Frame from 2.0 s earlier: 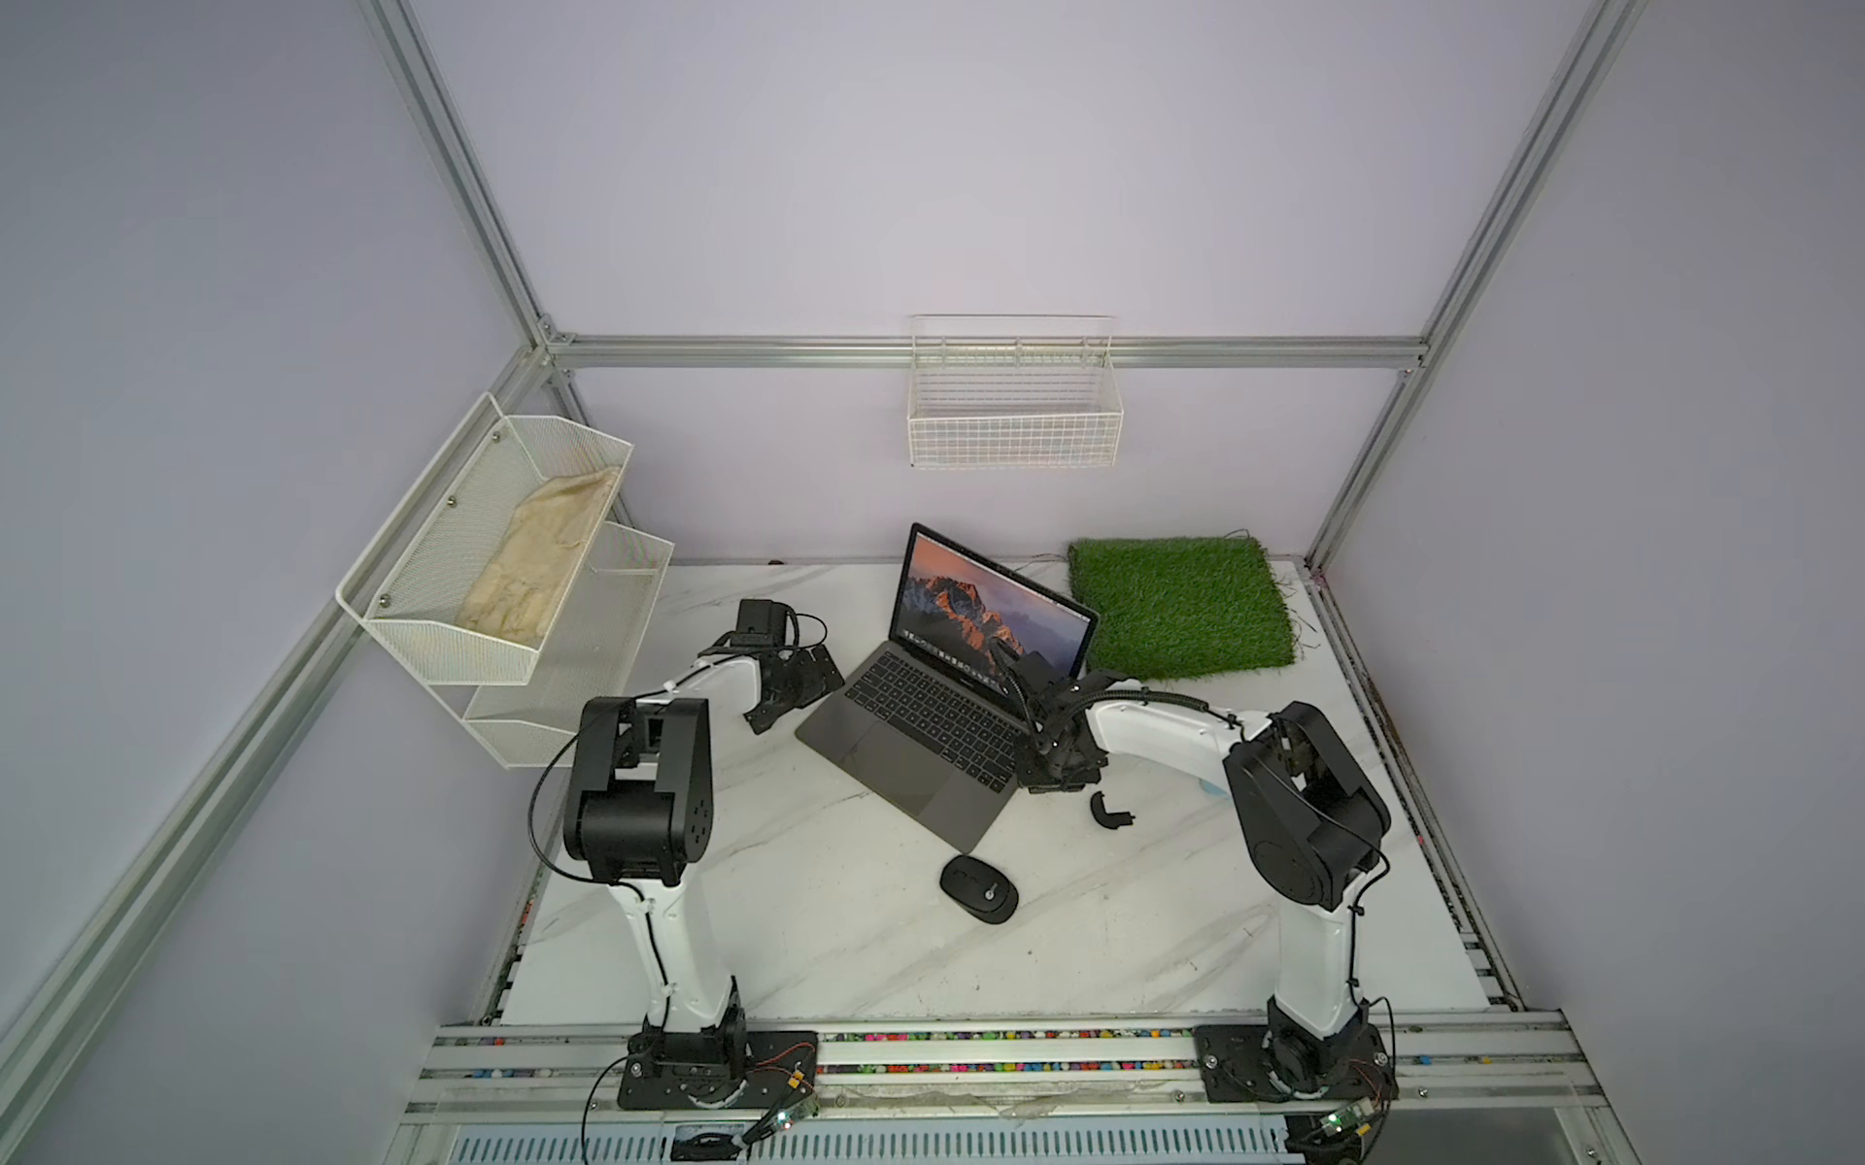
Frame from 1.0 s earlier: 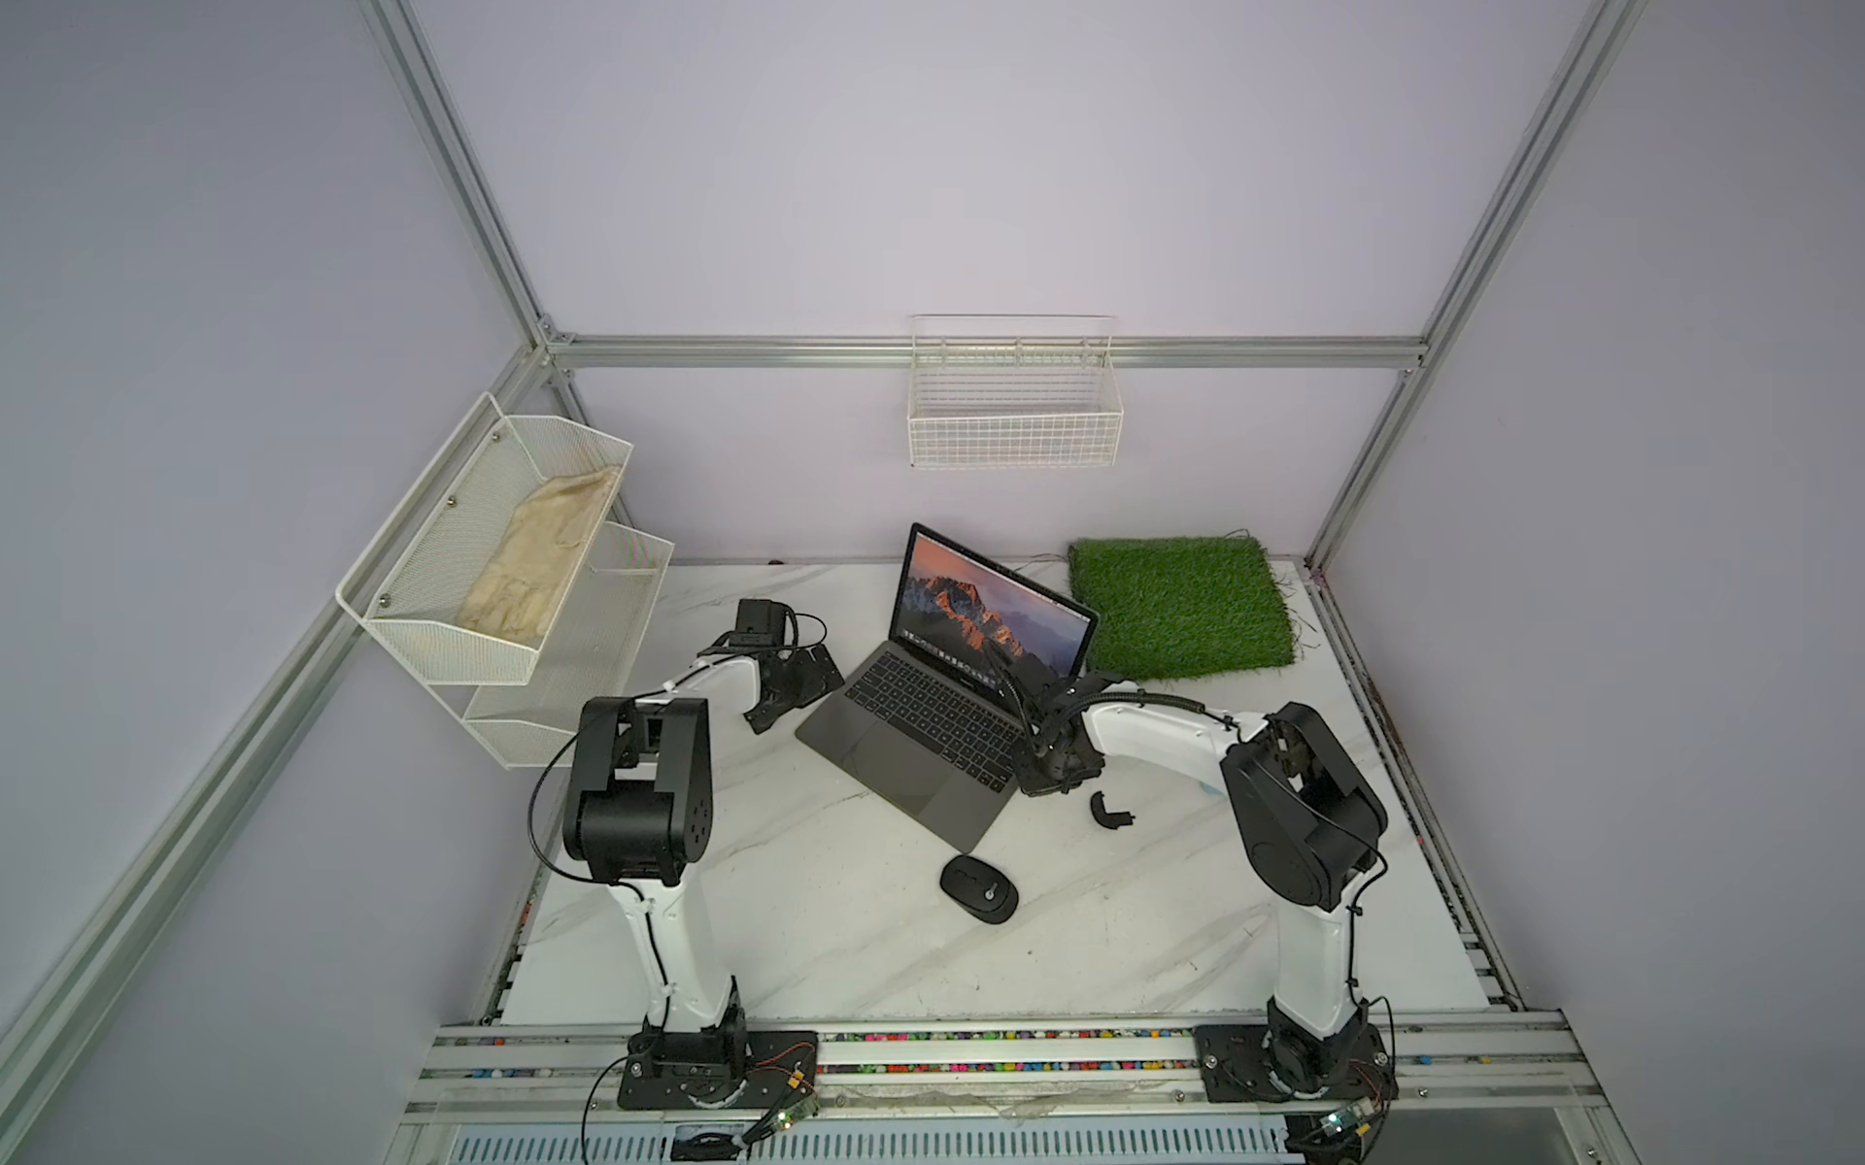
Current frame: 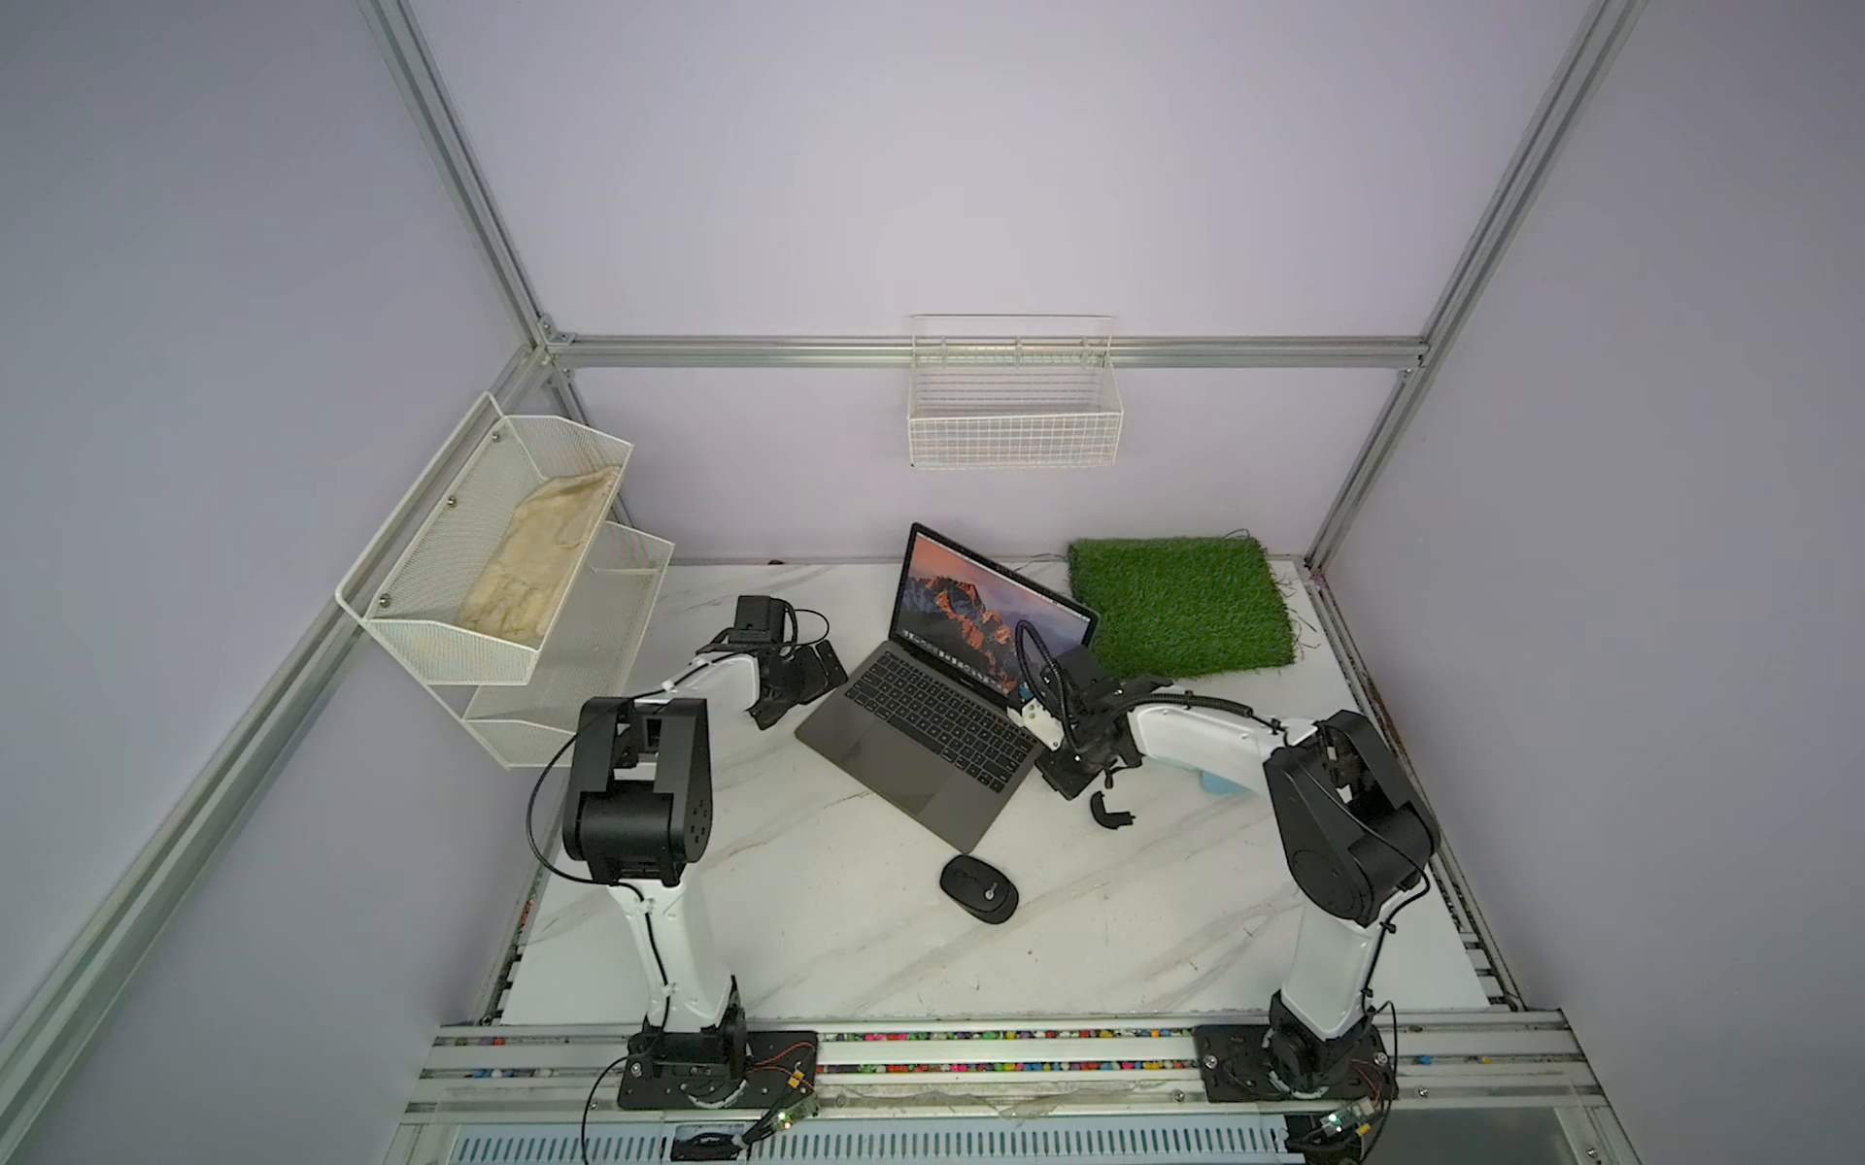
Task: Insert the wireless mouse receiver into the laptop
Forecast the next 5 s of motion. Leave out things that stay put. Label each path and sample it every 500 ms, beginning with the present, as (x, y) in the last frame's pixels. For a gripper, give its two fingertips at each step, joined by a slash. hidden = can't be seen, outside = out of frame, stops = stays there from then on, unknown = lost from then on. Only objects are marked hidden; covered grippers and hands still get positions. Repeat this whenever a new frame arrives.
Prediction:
robot's left gripper: (788, 705)/(841, 673) (794, 706)/(845, 671) (795, 703)/(845, 669) (795, 702)/(846, 668) (796, 702)/(847, 668) (811, 694)/(863, 664) (830, 688)/(884, 664) (833, 687)/(886, 664) (833, 683)/(887, 662) (836, 680)/(891, 662) (807, 688)/(861, 662)
robot's right gripper: (1050, 777)/(1056, 772) (1046, 773)/(1051, 767) (1047, 776)/(1051, 770) (1046, 776)/(1050, 770) (1042, 775)/(1046, 769) (1036, 774)/(1041, 768) (1029, 769)/(1034, 763) (1028, 767)/(1033, 762) (1022, 763)/(1027, 758) (1019, 761)/(1024, 756) (998, 742)/(1055, 732)

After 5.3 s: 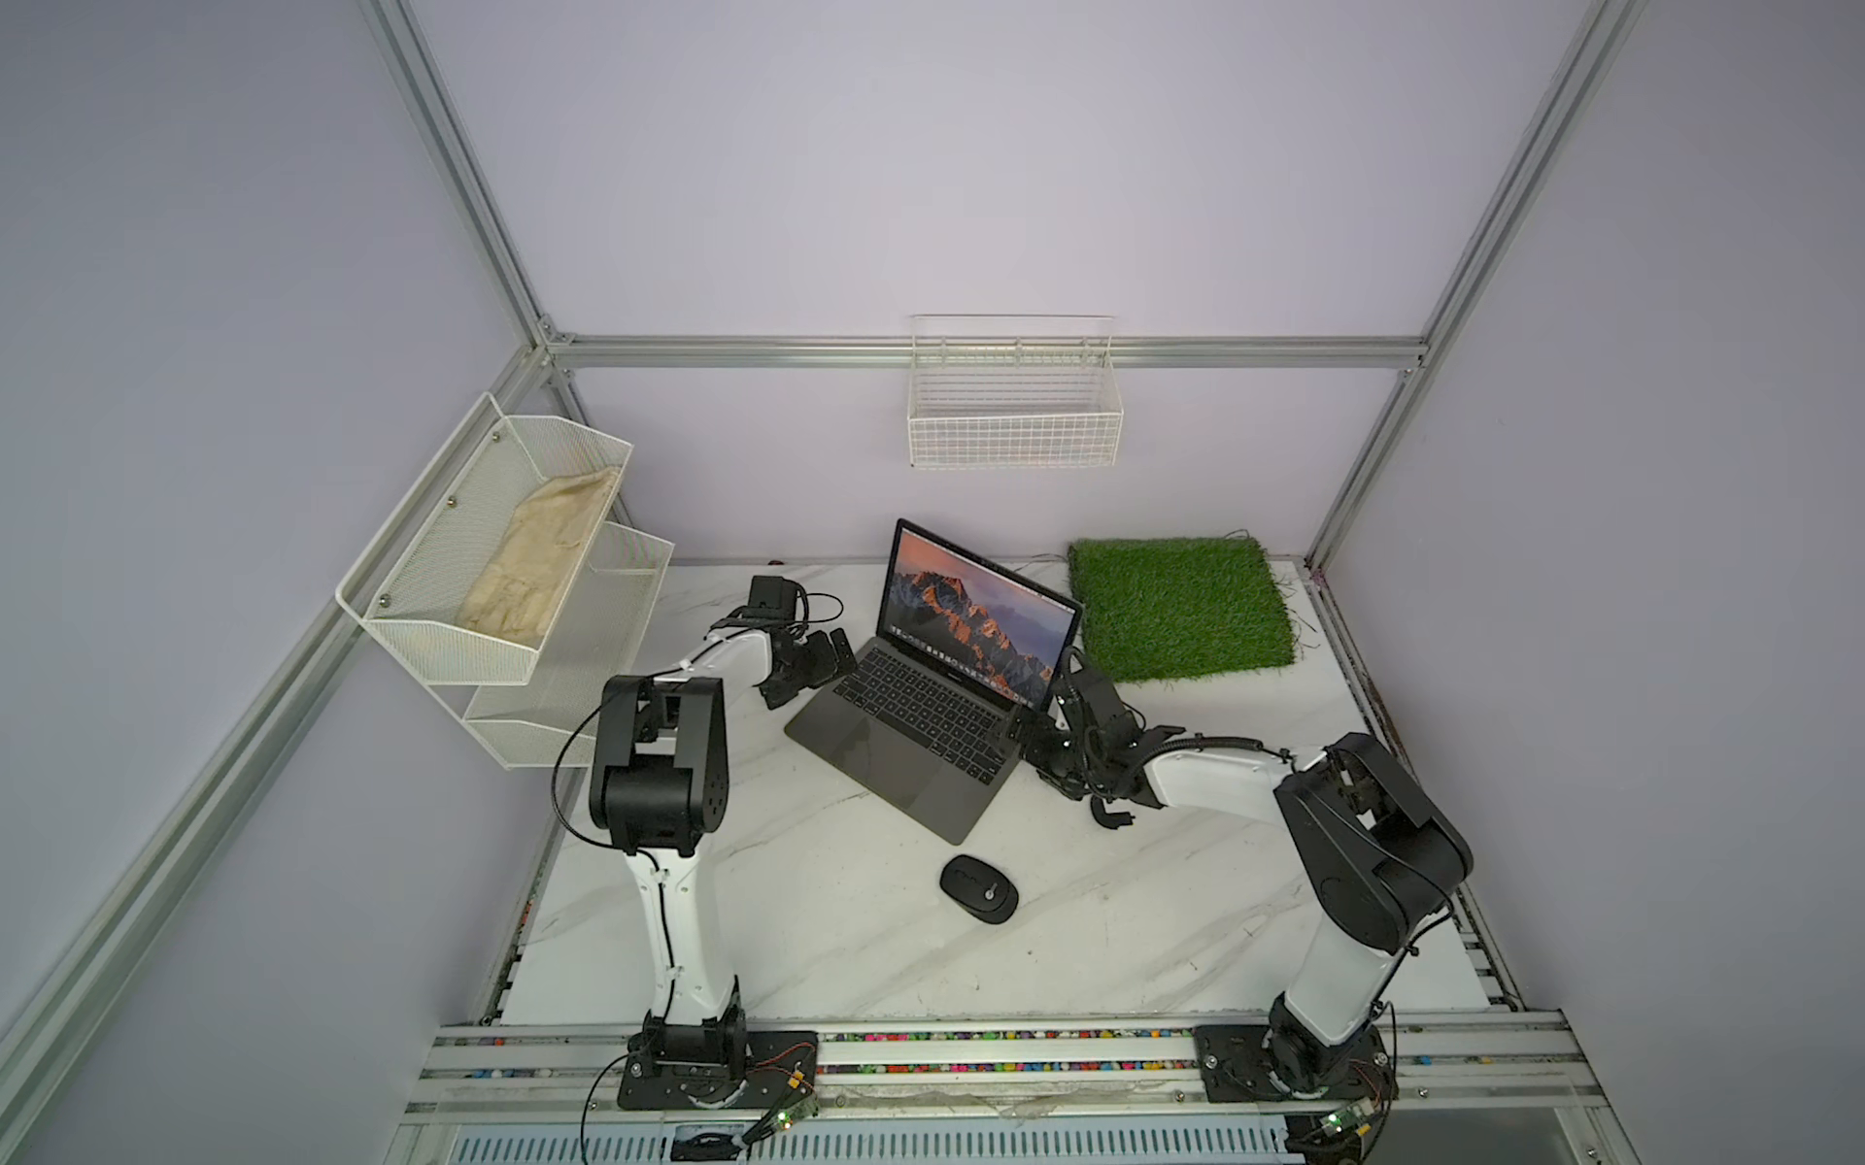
gray open laptop: (932, 684) (932, 670) (936, 654) stops
black wireless mouse: (979, 888) (979, 888) (979, 888) (979, 888) (979, 888) (979, 888) (981, 869) (1008, 773) (1035, 677) (1036, 684) (1030, 711)
robot's left gripper: (800, 692)/(854, 665) (810, 712)/(866, 687) (837, 745)/(892, 716) (811, 753)/(868, 720) (774, 744)/(836, 710) (772, 753)/(834, 719) (780, 746)/(840, 713) (795, 734)/(854, 706) (868, 650)/(924, 694) (994, 656)/(1006, 721) (1015, 701)/(1016, 751)
robot's right gripper: (988, 736)/(1035, 768) (976, 717)/(1024, 749) (987, 662)/(1036, 679) (1013, 699)/(1068, 698) (963, 897)/(1005, 847) (961, 928)/(1005, 871) (976, 924)/(1008, 882) (977, 902)/(1005, 868) (1023, 711)/(1053, 696) (1043, 700)/(1065, 686) (1039, 727)/(1058, 713)

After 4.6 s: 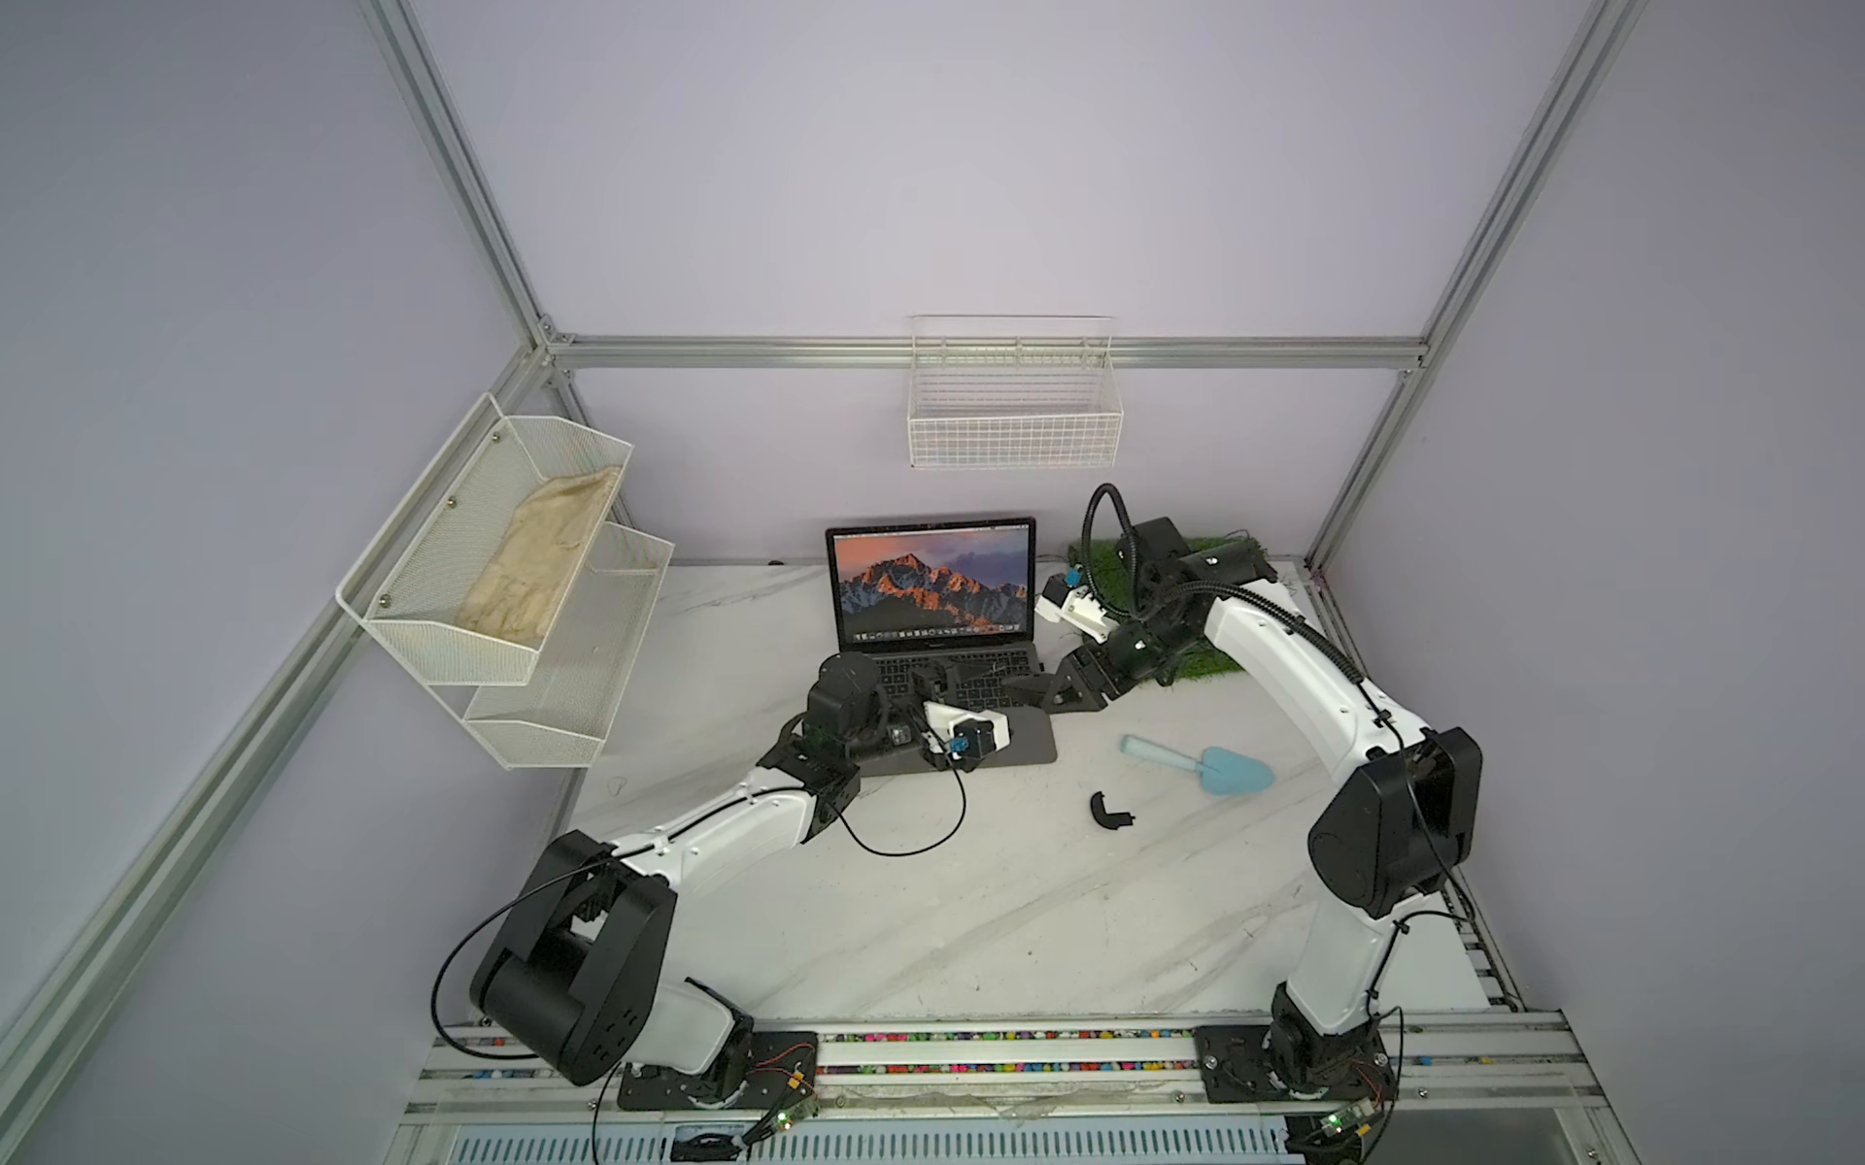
black wireless mouse: (1035, 690) (1029, 716) (1029, 724) (1026, 723) (1023, 719) (987, 744) (970, 761) (972, 761) (979, 752) (985, 749) (995, 684)
robot's left gripper: (1003, 669)/(1010, 730) (1019, 704)/(1019, 751) (1022, 713)/(1022, 745) (1021, 706)/(1022, 735) (1018, 714)/(1019, 726) (962, 736)/(968, 743) (958, 763)/(963, 762) (963, 762)/(968, 763) (975, 746)/(978, 747) (978, 747)/(980, 749) (933, 685)/(948, 690)
robot's right gripper: (1044, 708)/(1065, 693) (1037, 732)/(1056, 718) (1034, 741)/(1051, 728) (1032, 738)/(1049, 724) (1033, 732)/(1052, 725) (1068, 740)/(1116, 737) (1074, 810)/(1104, 807) (1023, 732)/(1069, 739) (992, 721)/(1011, 721) (984, 742)/(990, 741) (988, 704)/(996, 706)

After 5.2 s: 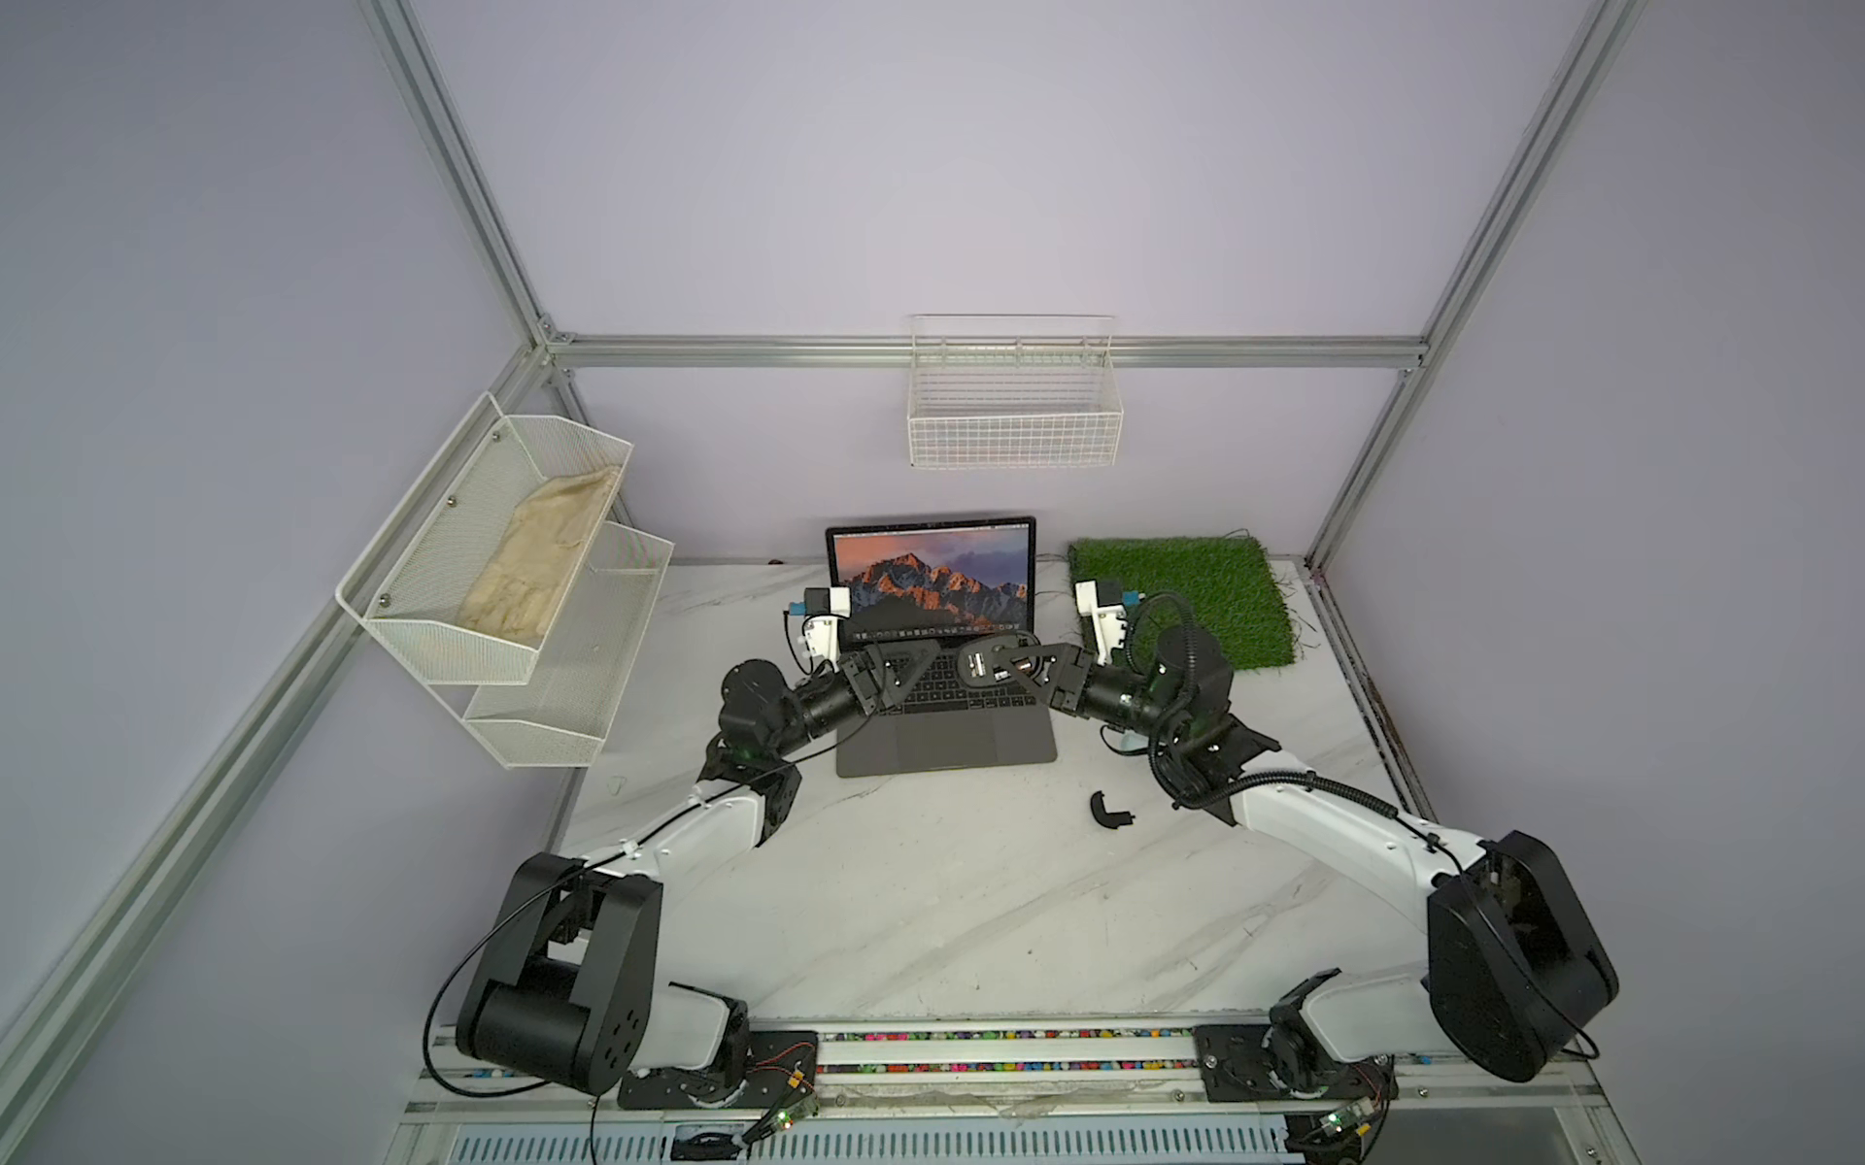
black wireless mouse: (999, 658) (991, 649) (983, 639) (974, 637) (949, 649) (916, 674) (905, 693) (909, 702) (910, 703) (918, 690) (924, 656)
black mouse battery cover: (1107, 813) (1107, 813) (1107, 813) (1107, 813) (1107, 813) hidden hidden hidden hidden hidden (1024, 615)
robot's left gripper: (924, 653)/(940, 647) (959, 631)/(960, 631) (965, 635)/(965, 634) (967, 638)/(967, 637) (927, 652)/(929, 649) (896, 672)/(901, 668) (890, 691)/(896, 687) (894, 695)/(899, 690) (894, 697)/(899, 693) (901, 699)/(906, 695) (918, 649)/(918, 644)
robot's right gripper: (999, 657)/(1006, 661) (993, 629)/(998, 634) (982, 633)/(987, 638) (983, 642)/(988, 647) (1028, 657)/(1063, 676) (1046, 792)/(1095, 796) (1081, 820)/(1108, 817) (1085, 813)/(1101, 810) (1104, 805)/(1106, 805) (1093, 697)/(1095, 697) (992, 602)/(993, 602)

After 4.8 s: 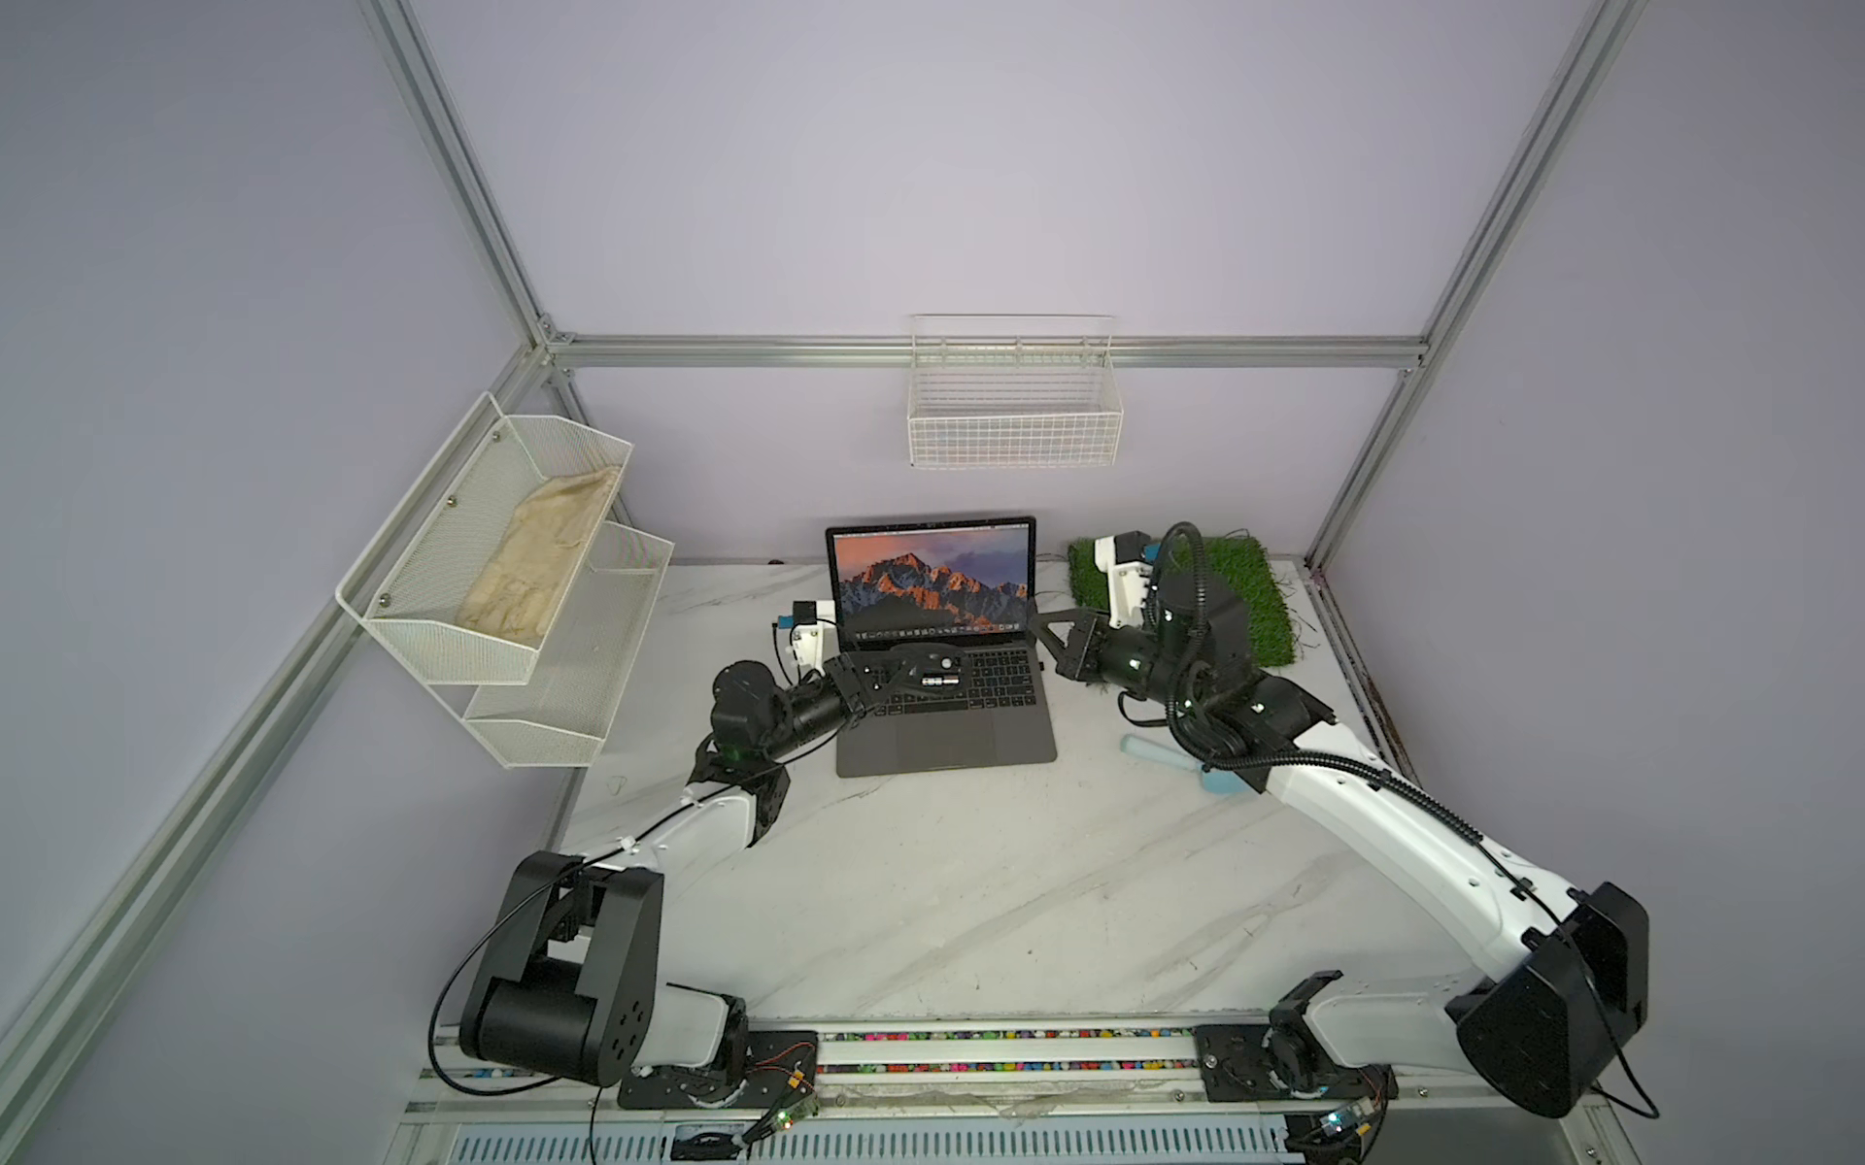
black wireless mouse: (927, 667) (921, 641) (915, 615) stops
black mouse battery cover: (1035, 620) (1008, 607) (982, 594) (966, 595) (959, 600) stops
robot's left gripper: (912, 661)/(914, 657) (914, 636)/(912, 630) (901, 614)/(898, 608) stops
robot's right gripper: (1030, 620)/(1031, 620) (984, 602)/(985, 603) (983, 592)/(984, 593) (966, 591)/(966, 592) (967, 598)/(967, 599) stops

